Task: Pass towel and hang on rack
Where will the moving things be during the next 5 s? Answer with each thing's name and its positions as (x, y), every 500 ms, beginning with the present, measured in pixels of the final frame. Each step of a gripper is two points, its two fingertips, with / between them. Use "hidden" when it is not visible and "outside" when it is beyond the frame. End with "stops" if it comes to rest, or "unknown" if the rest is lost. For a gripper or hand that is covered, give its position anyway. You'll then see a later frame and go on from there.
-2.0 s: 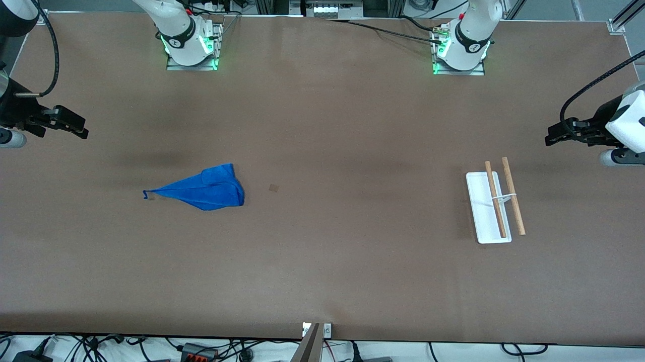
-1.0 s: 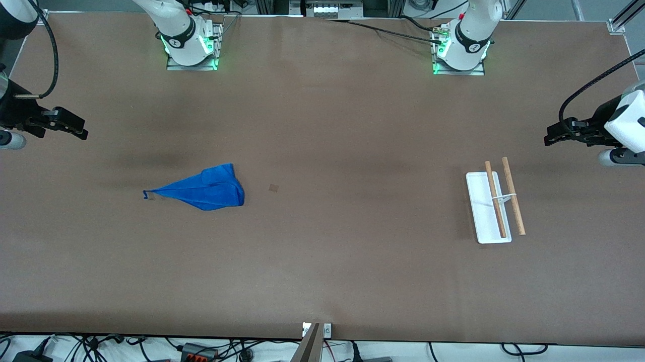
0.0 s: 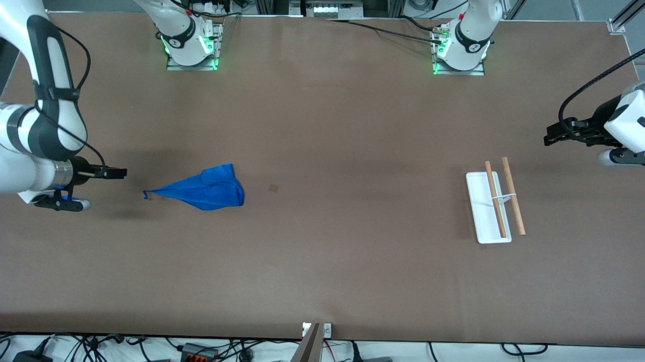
blue towel: (206, 189) (206, 189) (206, 189) (206, 189) (206, 189) (206, 189) (204, 190) (193, 200) (276, 169) (333, 158) (367, 153)
robot's left gripper: (546, 142)/(585, 143) (544, 142)/(582, 143) (544, 142)/(582, 143) (544, 142)/(582, 143) (544, 142)/(582, 143) (544, 142)/(582, 143) (544, 142)/(581, 143) (544, 143)/(581, 144) (536, 153)/(570, 161) (498, 149)/(521, 169) (427, 154)/(436, 184)
robot's right gripper: (96, 168)/(124, 172) (125, 169)/(147, 177) (143, 172)/(160, 185) (139, 180)/(153, 195) (147, 181)/(159, 196) (156, 185)/(160, 189) (155, 189)/(155, 189) (159, 177)/(160, 177) (261, 141)/(261, 141) (331, 127)/(332, 127) (356, 117)/(357, 117)

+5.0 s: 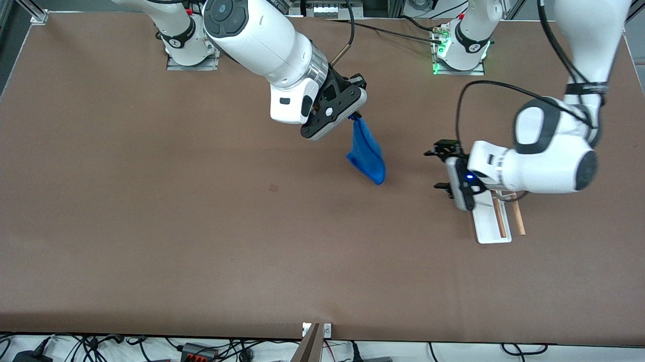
blue towel: (367, 153) (358, 154) (368, 151) (356, 153) (355, 150) (354, 153) (360, 156) (397, 181) (445, 176) (485, 188) (498, 191)
robot's left gripper: (428, 154)/(437, 184) (390, 150)/(396, 180) (370, 143)/(375, 172) (353, 135)/(358, 164) (349, 133)/(353, 160) (349, 151)/(351, 157) (357, 160)/(357, 161) (397, 159)/(398, 160) (459, 154)/(460, 154) (508, 166)/(508, 167) (545, 180)/(545, 180)
robot's right gripper: (356, 117)/(357, 116) (368, 110)/(369, 110) (366, 113)/(367, 112) (366, 113)/(367, 112) (366, 113)/(367, 113) (366, 113)/(367, 113) (366, 113)/(367, 113) (343, 130)/(368, 112) (253, 151)/(291, 137) (163, 185)/(200, 182) (122, 190)/(159, 192)

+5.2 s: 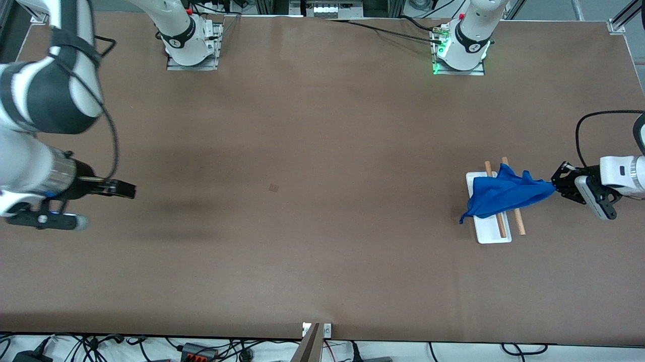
robot's left gripper: (543, 187)/(543, 187) (534, 186)/(542, 198) (541, 180)/(555, 203) (562, 173)/(575, 197) (583, 165)/(599, 189) (581, 155)/(607, 178) (560, 150)/(594, 165) (547, 142)/(584, 147) (549, 142)/(587, 146) stops
robot's right gripper: (95, 190)/(132, 194) (31, 169)/(70, 175) (33, 154)/(74, 157) (51, 137)/(89, 139) (37, 136)/(77, 137) (37, 136)/(78, 137) (45, 132)/(85, 132) stops

